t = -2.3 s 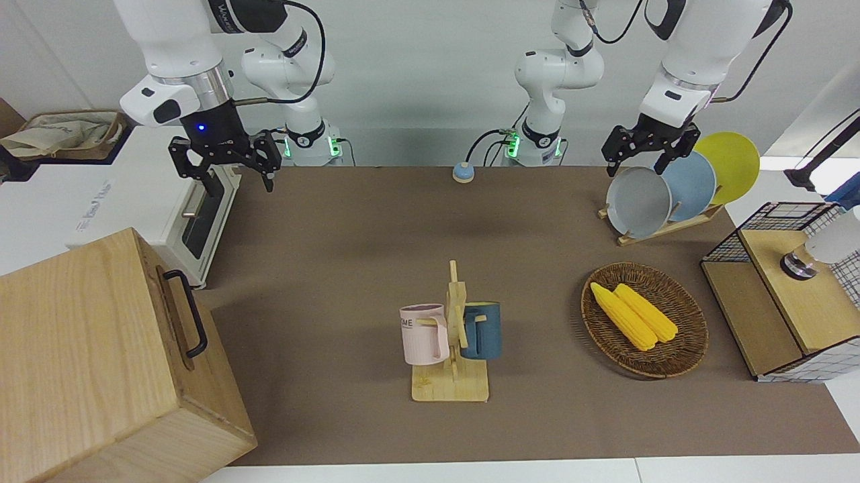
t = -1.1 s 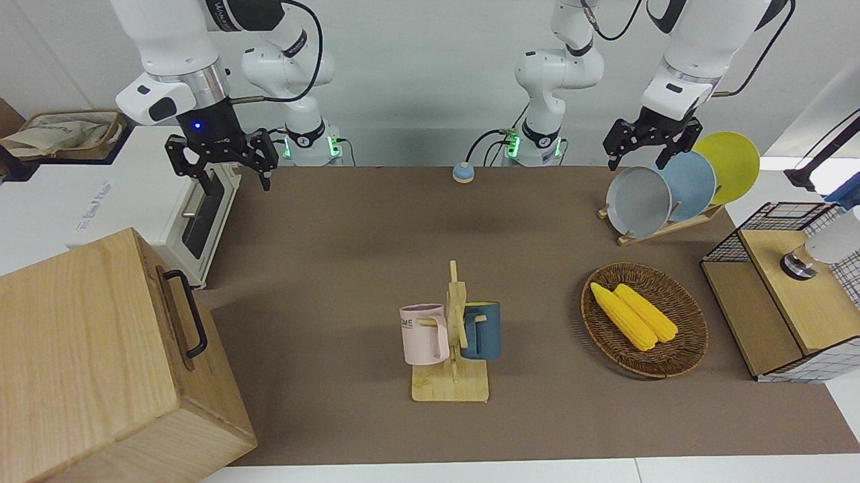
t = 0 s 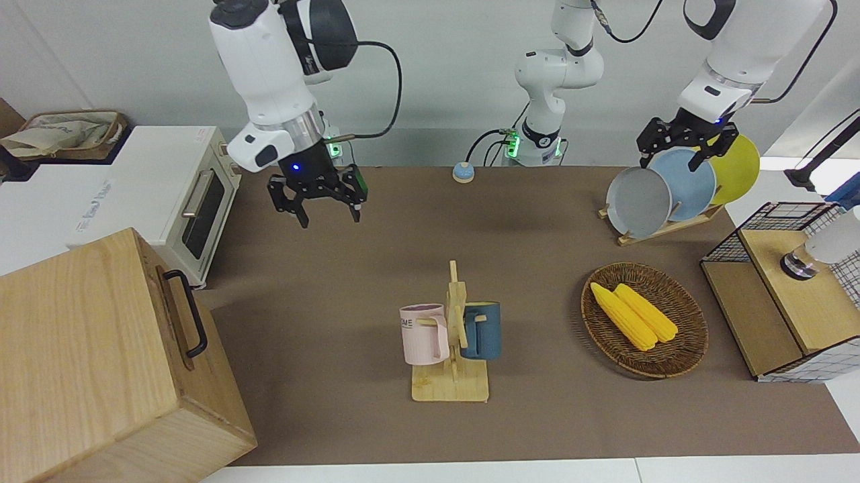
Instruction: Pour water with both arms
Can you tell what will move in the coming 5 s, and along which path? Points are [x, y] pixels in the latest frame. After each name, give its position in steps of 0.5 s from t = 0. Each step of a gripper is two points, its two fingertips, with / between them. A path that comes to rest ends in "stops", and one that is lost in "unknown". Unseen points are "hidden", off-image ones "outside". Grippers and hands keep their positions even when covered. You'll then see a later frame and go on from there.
pink mug: [425, 334] [425, 334] [425, 334] [425, 334] [425, 334] [425, 337] [419, 339] [412, 342] [406, 345] [390, 347] [361, 345]
clear bottle with white top: [825, 246] [825, 246] [825, 246] [825, 246] [825, 246] [825, 246] [826, 246] [827, 246] [828, 246] [830, 247] [836, 232]
left gripper: [304, 227]/[357, 221] [329, 261]/[382, 252] [354, 295]/[406, 284] [378, 327]/[429, 313] [388, 335]/[419, 322] [397, 338]/[408, 332] [392, 340]/[401, 335] [386, 343]/[395, 338] [380, 345]/[388, 341] [365, 346]/[372, 342] [335, 343]/[342, 340]
right gripper: [642, 168]/[692, 170] [690, 171]/[739, 174] [738, 175]/[786, 177] [783, 179]/[832, 180] [805, 196]/[849, 195] [811, 219]/[852, 213] [812, 231]/[847, 223] [812, 242]/[842, 231] [813, 254]/[837, 240] [815, 254]/[838, 241] [830, 237]/[852, 226]

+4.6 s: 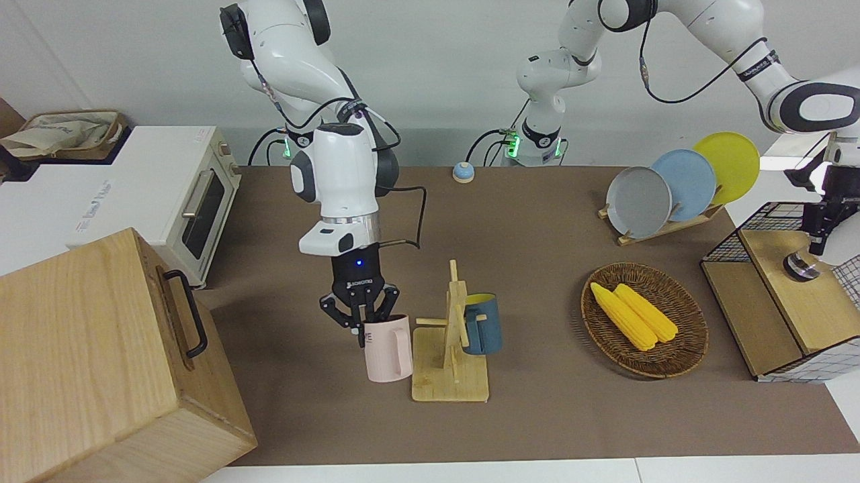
pink mug: [387, 347] [354, 345] [340, 324] [336, 293] [359, 248] [411, 230] [448, 238] [475, 247] [493, 253] [506, 259] [507, 262]
clear bottle with white top: [830, 247] [838, 228] [840, 210] [838, 196] [825, 190] [788, 189] [730, 189] [688, 188] [665, 186] [650, 184] [649, 184]
left gripper: [361, 346]/[368, 342] [329, 342]/[335, 340] [316, 323]/[324, 319] [312, 292]/[322, 288] [338, 249]/[347, 245] [391, 229]/[399, 226] [429, 236]/[436, 234] [456, 245]/[463, 242] [474, 250]/[482, 248] [482, 253]/[499, 251] [467, 249]/[506, 251]
right gripper: [816, 254]/[838, 241] [833, 233]/[855, 223] [839, 213]/[858, 203] [837, 198]/[855, 188] [812, 197]/[835, 186] [761, 204]/[790, 191] [704, 203]/[733, 192] [663, 200]/[692, 191] [643, 198]/[672, 189] [629, 196]/[658, 188] [627, 196]/[657, 188]

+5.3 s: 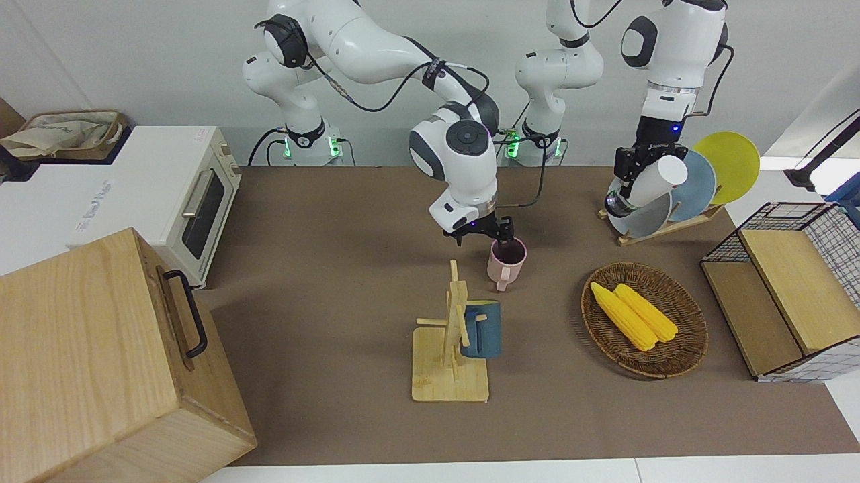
clear bottle with white top: [648, 185] [621, 186] [585, 181] [554, 178] [532, 182] [521, 193] [517, 196] [516, 199] [516, 202] stops
left gripper: [458, 246]/[503, 248] [405, 234]/[451, 236] [344, 240]/[393, 239] [287, 244]/[339, 240] [240, 222]/[298, 217] [224, 189]/[284, 185] [210, 181]/[269, 180] [213, 180]/[270, 178] stops
right gripper: [625, 196]/[654, 189] [600, 193]/[629, 189] [564, 186]/[593, 183] [533, 182]/[563, 181] [514, 183]/[543, 184] [502, 190]/[532, 193] [500, 194]/[531, 196] [499, 197]/[531, 199] [499, 199]/[531, 201] stops

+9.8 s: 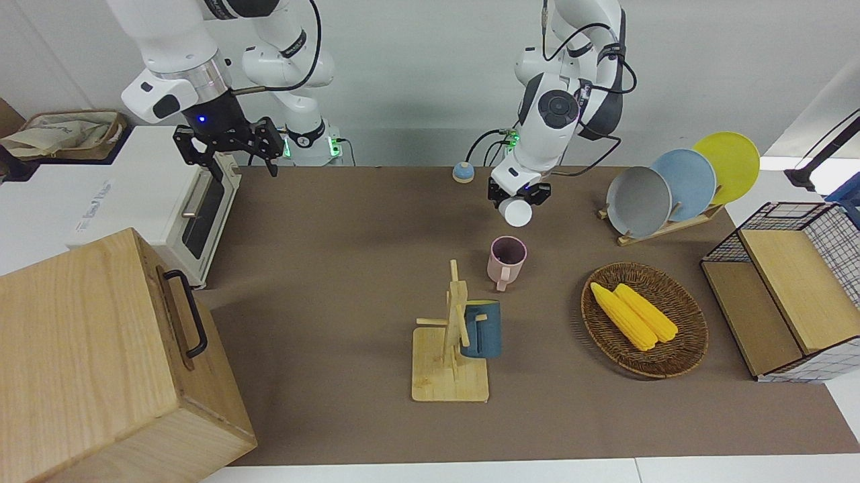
clear bottle with white top: [515, 208] [532, 212] [613, 213] [698, 215] [775, 218] [806, 230] [837, 243] [835, 258] stops
right gripper: [499, 205]/[531, 207] [512, 213]/[545, 213] [589, 220]/[622, 216] [671, 227]/[703, 218] [747, 234]/[779, 221] [790, 239]/[816, 227] [833, 244]/[854, 233] [827, 262]/[851, 250] [824, 265]/[849, 252] [819, 264]/[854, 250] [815, 256]/[857, 244]

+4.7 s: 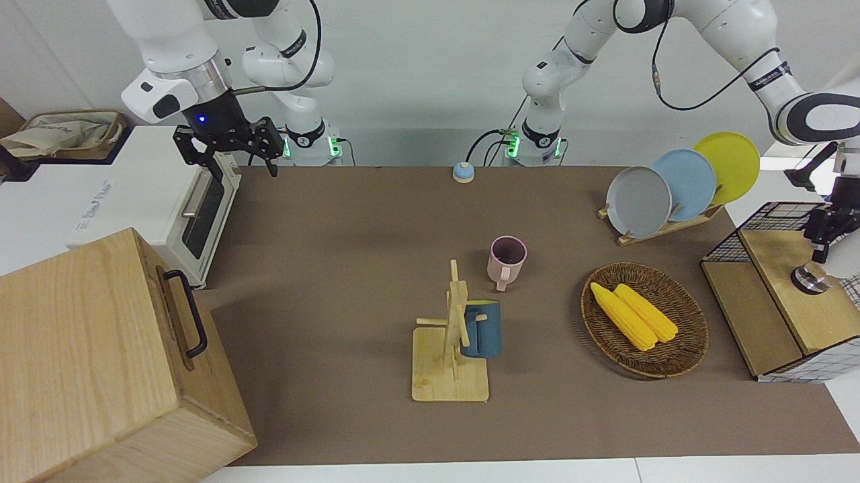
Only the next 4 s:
right gripper: [817, 263]/[857, 248] [812, 249]/[856, 240] [808, 236]/[854, 231] [793, 222]/[841, 220] [759, 206]/[806, 205] [725, 190]/[770, 190] [689, 180]/[735, 180] [652, 177]/[700, 177] [630, 176]/[680, 176]

